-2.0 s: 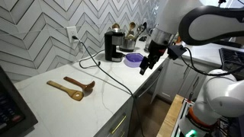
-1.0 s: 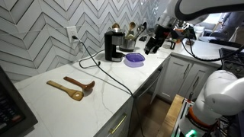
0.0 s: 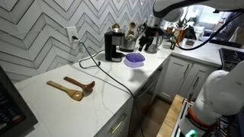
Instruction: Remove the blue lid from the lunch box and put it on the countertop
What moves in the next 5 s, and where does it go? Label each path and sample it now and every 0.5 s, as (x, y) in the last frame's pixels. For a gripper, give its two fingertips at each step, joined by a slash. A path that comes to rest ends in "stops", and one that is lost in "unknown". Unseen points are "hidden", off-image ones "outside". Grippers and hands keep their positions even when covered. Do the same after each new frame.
gripper: (145, 50)/(140, 51) (146, 50)/(140, 51) (151, 50)/(145, 51) (150, 51)/(145, 52) (149, 49)/(144, 51) (147, 52)/(141, 53) (144, 55)/(139, 56) (141, 56)/(140, 56) (140, 55)/(138, 56) (141, 55)/(136, 55) (138, 56)/(135, 56)

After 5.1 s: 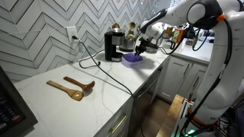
purple-blue plastic lid: (133, 58) (130, 55) (131, 54) (135, 54) (145, 54) (156, 56) (161, 57) (160, 58) (156, 61) (154, 63) (153, 63)
gripper: (138, 56)/(136, 56) (136, 55)/(135, 55) (135, 54)/(135, 54) (138, 52)/(137, 52) (149, 52)/(149, 52) (161, 53)/(160, 53) (166, 53)/(166, 53) (165, 54)/(164, 54) (162, 59)/(161, 59) (160, 61)/(159, 61) (161, 60)/(156, 61)

